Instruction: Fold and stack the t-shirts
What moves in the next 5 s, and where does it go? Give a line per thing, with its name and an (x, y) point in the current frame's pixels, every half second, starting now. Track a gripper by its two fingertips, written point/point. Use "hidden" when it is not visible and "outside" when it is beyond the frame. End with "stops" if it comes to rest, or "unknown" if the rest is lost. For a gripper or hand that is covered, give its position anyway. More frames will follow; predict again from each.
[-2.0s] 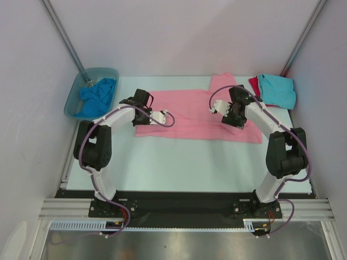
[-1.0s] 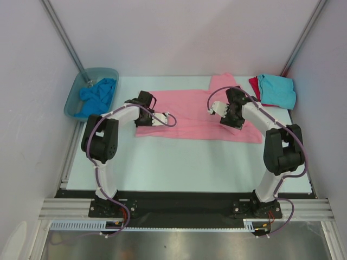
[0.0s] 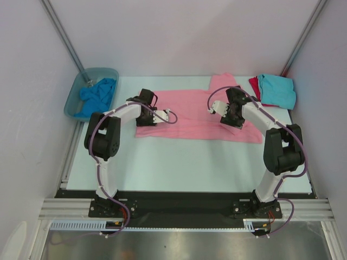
robot's left gripper: (142, 117)/(142, 125) (142, 121)/(142, 121) (143, 114)/(143, 114) (140, 115)/(140, 115) (137, 101)/(136, 117) (146, 98)/(147, 115) (151, 114)/(152, 124) (147, 122)/(147, 122) (145, 127)/(145, 127) (145, 128)/(145, 128) (142, 130)/(142, 130)
robot's right gripper: (238, 126)/(241, 118) (238, 126)/(241, 118) (238, 126)/(240, 118) (238, 126)/(240, 118) (238, 126)/(241, 118) (243, 130)/(247, 122) (242, 129)/(242, 129) (243, 134)/(243, 134) (244, 139)/(244, 139) stops

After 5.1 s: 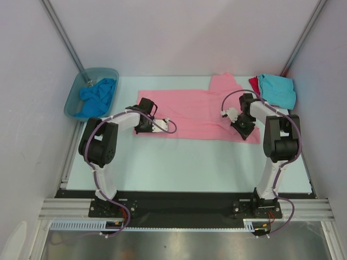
robot's left gripper: (141, 131)/(141, 131) (138, 134)/(138, 134) (137, 135)/(137, 135) (126, 132)/(126, 140) (118, 112)/(124, 127) (136, 113)/(138, 127) (137, 110)/(139, 123) (139, 111)/(139, 111) (137, 98)/(141, 113) stops
robot's right gripper: (245, 140)/(245, 140) (245, 141)/(245, 141) (249, 143)/(249, 143) (252, 149)/(253, 147) (244, 132)/(247, 128) (243, 130)/(246, 126) (245, 128)/(247, 124) (245, 128)/(247, 124) (244, 125)/(246, 121) (245, 126)/(247, 121) (231, 132)/(233, 126)

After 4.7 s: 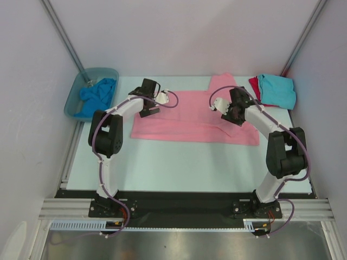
robot's right gripper: (237, 122)/(240, 116) (231, 134)/(232, 128) (229, 137)/(231, 131) (230, 134)/(230, 134) (229, 122)/(229, 122) (225, 118)/(225, 118) (221, 114)/(221, 114) (219, 114)/(219, 114) (215, 113)/(217, 106) (215, 106)/(215, 106) (235, 120)/(235, 120)

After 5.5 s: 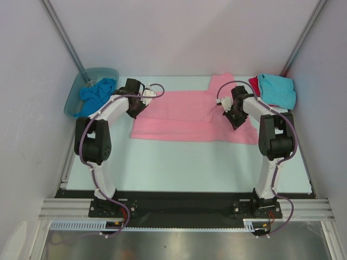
robot's left gripper: (135, 116)/(135, 116) (143, 122)/(143, 122) (144, 131)/(144, 131) (142, 133)/(142, 133) (137, 137)/(137, 137) (137, 136)/(137, 136) (134, 134)/(134, 134) (130, 127)/(132, 129) (133, 110)/(135, 113) (134, 115)/(137, 118) (143, 118)/(145, 130)
robot's right gripper: (235, 129)/(235, 129) (239, 130)/(239, 130) (240, 131)/(240, 131) (240, 133)/(240, 133) (242, 137)/(242, 137) (242, 137)/(242, 137) (241, 137)/(241, 137) (239, 137)/(242, 134) (233, 127)/(236, 124) (234, 132)/(234, 132) (224, 141)/(229, 131)

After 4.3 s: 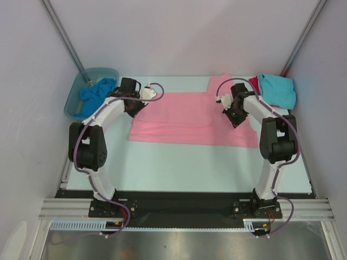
pink t-shirt: (197, 115) (197, 115) (197, 115) (197, 115) (197, 115) (197, 115) (197, 116) (196, 117) (196, 121) (197, 128) (196, 134)
robot's left gripper: (135, 112)/(137, 114) (137, 117)/(140, 126) (145, 122)/(147, 136) (149, 128)/(147, 146) (151, 131)/(150, 147) (153, 126)/(152, 142) (153, 127)/(152, 139) (152, 136)/(152, 136) (150, 144)/(150, 144) (148, 150)/(148, 150) (148, 158)/(148, 158)
robot's right gripper: (234, 127)/(234, 127) (228, 137)/(232, 132) (222, 142)/(225, 132) (220, 152)/(221, 140) (223, 152)/(224, 142) (226, 151)/(228, 142) (225, 145)/(227, 136) (225, 141)/(226, 141) (225, 146)/(225, 146) (224, 157)/(224, 157) (225, 164)/(225, 164)

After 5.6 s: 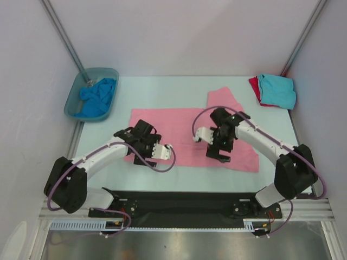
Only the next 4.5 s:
robot's left gripper: (148, 143)/(145, 161) (145, 115)/(151, 130) (137, 111)/(146, 125) (135, 110)/(143, 123) (132, 105)/(140, 118) (141, 94)/(149, 110) (140, 129)/(145, 146) (145, 133)/(147, 148) (150, 135)/(150, 149) (152, 137)/(150, 151)
robot's right gripper: (222, 162)/(224, 145) (233, 116)/(233, 116) (231, 116)/(232, 116) (232, 119)/(233, 118) (232, 114)/(234, 113) (225, 118)/(233, 111) (241, 118)/(250, 106) (239, 105)/(248, 93) (237, 106)/(247, 94) (236, 105)/(245, 94)

